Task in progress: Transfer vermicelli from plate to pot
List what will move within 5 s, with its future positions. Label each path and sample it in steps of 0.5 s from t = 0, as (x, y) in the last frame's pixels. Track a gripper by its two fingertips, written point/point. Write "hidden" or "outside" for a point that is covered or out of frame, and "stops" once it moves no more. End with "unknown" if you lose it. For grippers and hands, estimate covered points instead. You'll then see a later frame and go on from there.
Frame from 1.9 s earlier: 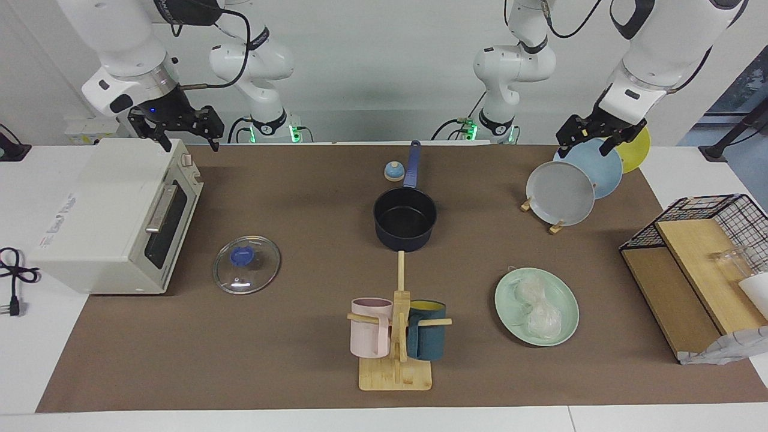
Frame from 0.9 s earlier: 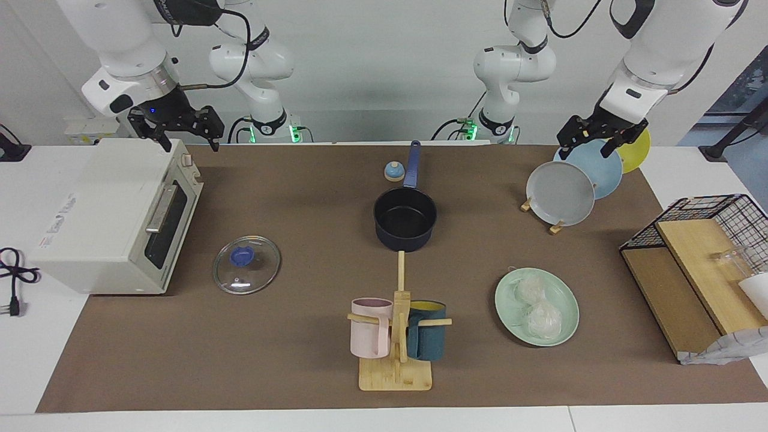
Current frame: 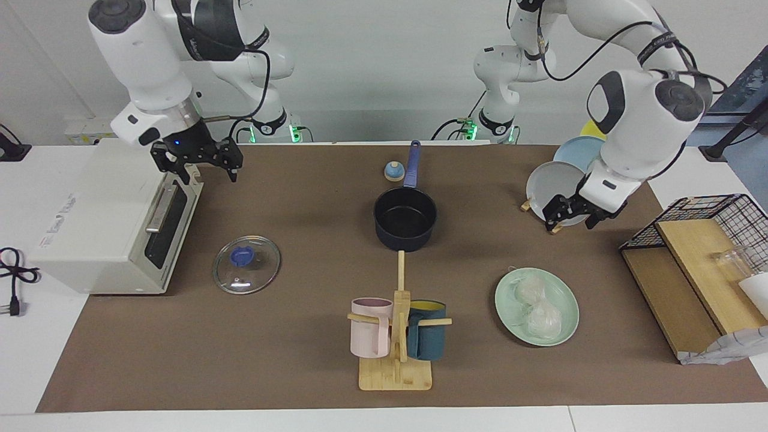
white vermicelli bundle: (539, 308) (539, 308) (539, 308) (539, 308) (539, 308) (538, 256) (453, 202) (408, 202) (403, 214) stops
glass lid with blue knob: (246, 264) (246, 264) (246, 264) (246, 264) (246, 264) (247, 264) (250, 263) (257, 261) (280, 247) (299, 238) (335, 225)
robot's left gripper: (549, 237)/(586, 235) (533, 281)/(568, 281) (528, 298)/(562, 300) (530, 300)/(550, 302) (537, 298)/(545, 299) (532, 230)/(539, 230) (444, 180)/(452, 179) (400, 190)/(407, 190) (398, 209)/(404, 209) (409, 213)/(430, 214) (496, 182)/(531, 183)
robot's right gripper: (193, 187)/(236, 185) (222, 255)/(260, 251) (222, 258)/(259, 252) (228, 266)/(262, 259) (229, 265)/(263, 258) (232, 265)/(261, 259) (236, 264)/(259, 259) (243, 261)/(267, 254) (270, 243)/(296, 237) (291, 233)/(317, 229) (358, 207)/(383, 206)

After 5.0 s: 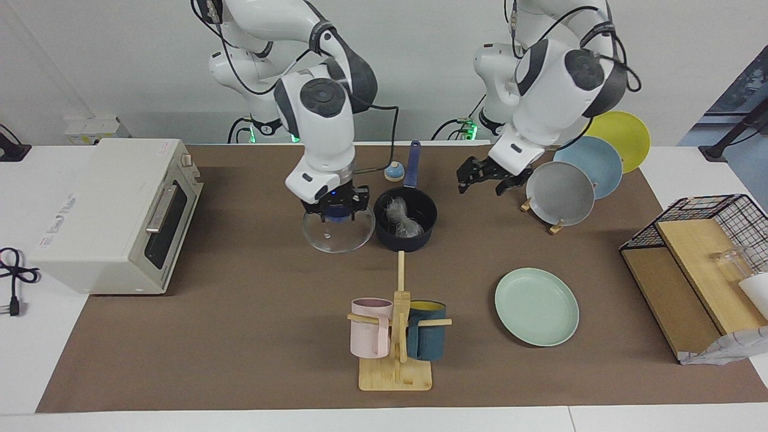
glass lid with blue knob: (337, 224) (401, 214) stops
robot's left gripper: (499, 181)/(535, 182) (549, 170)/(586, 171) (561, 162)/(600, 162) stops
robot's right gripper: (364, 205)/(389, 204) (396, 209)/(419, 209) (396, 209)/(419, 210) (394, 209)/(417, 210) (394, 209)/(417, 210) (395, 207)/(418, 209) (385, 210)/(418, 213) (301, 203)/(340, 207) (212, 157)/(256, 157) (186, 162)/(230, 161) (182, 155)/(226, 155)

